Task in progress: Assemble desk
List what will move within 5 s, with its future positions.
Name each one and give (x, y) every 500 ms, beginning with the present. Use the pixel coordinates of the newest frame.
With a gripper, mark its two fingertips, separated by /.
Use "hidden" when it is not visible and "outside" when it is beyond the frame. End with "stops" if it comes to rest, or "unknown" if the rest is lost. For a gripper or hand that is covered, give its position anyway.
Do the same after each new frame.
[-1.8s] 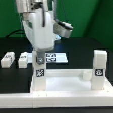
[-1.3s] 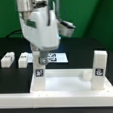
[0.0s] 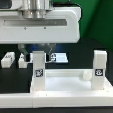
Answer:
gripper: (28, 61)/(47, 61) (31, 60)/(41, 62) (31, 60)/(34, 62) (34, 59)/(34, 62) (36, 59)/(31, 62) (39, 57)/(28, 64) (48, 49)/(42, 54) (50, 46)/(44, 51) (50, 46)/(45, 52) (65, 49)/(64, 55) (66, 51)/(66, 57)

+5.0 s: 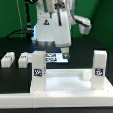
white desk top: (68, 84) (68, 84) (68, 84) (68, 84) (67, 83) (66, 83) (64, 81) (62, 80) (60, 79) (59, 77) (60, 74)
white desk leg: (39, 71) (39, 71) (39, 71) (39, 71) (39, 70) (37, 70) (40, 70) (42, 71) (48, 70) (64, 69) (77, 66)
white desk leg: (99, 71) (99, 71) (99, 71) (99, 71) (98, 70) (97, 71) (95, 67) (92, 64) (90, 60) (84, 55) (76, 52)
gripper: (66, 51)/(66, 57) (59, 60)/(60, 68) (62, 67)/(63, 74) (62, 69)/(63, 77) (62, 72)/(62, 73) (62, 72)/(62, 73) (61, 72)/(62, 73) (53, 72)/(53, 72) (44, 71)/(45, 71) (42, 71)/(43, 71) (38, 72)/(40, 72)

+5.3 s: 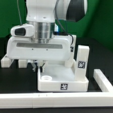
white desk top: (61, 74) (57, 72) (55, 74) (54, 75) (54, 76) (60, 79) (62, 80) (65, 81) (66, 82) (66, 83) (66, 84)
white desk leg: (82, 64) (84, 59) (82, 58) (80, 56) (79, 56) (84, 57) (86, 58) (88, 59) (89, 59) stops
white desk leg: (70, 50) (62, 47) (52, 50) (42, 52) (35, 54) (37, 56) (38, 57) (40, 58) (40, 59) (40, 59) (40, 60)
gripper: (37, 72)/(39, 72) (35, 73)/(37, 73) (34, 74)/(35, 73) (49, 81)/(50, 81) (50, 82)/(50, 81) (61, 86)/(61, 85) (63, 90)/(63, 89) (67, 90)/(67, 89) (72, 92)/(72, 91) (71, 93)/(70, 90) (71, 95)/(68, 88)

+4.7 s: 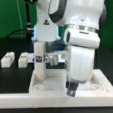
gripper: (71, 94)/(69, 89) (71, 95)/(68, 88) (71, 89)/(68, 83) (39, 51)/(45, 51) (33, 49)/(47, 50) (9, 35)/(30, 37) (9, 35)/(33, 37) (9, 33)/(34, 32) (9, 33)/(34, 34) (4, 41)/(25, 40) (5, 43)/(25, 43)

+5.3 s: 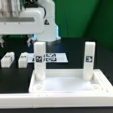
white desk leg: (23, 60) (23, 60) (23, 60) (23, 60) (23, 60) (23, 60) (23, 60) (23, 60) (23, 60) (23, 60) (26, 45)
gripper: (6, 47)/(25, 46) (12, 51)/(30, 50) (13, 53)/(29, 52) (13, 53)/(29, 52) (11, 56)/(27, 55) (12, 56)/(28, 56) (14, 59)/(29, 58) (15, 60)/(30, 60) (18, 60)/(26, 60) (19, 60)/(26, 60) (19, 52)/(27, 52)

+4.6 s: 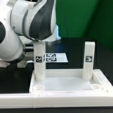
white desk leg: (23, 60) (27, 41) (35, 31) (45, 25) (48, 23) (62, 30) (66, 35) (78, 43) (84, 47) (90, 52) (94, 60)
gripper: (19, 60)/(26, 60) (21, 47)/(28, 46) (38, 23)/(46, 23) (41, 23)/(49, 23) (43, 19)/(53, 19) (55, 23)/(65, 22) (61, 31)/(72, 31) (72, 35)/(83, 35) (77, 38)/(87, 38) (84, 45)/(95, 45) (88, 53)/(99, 53)

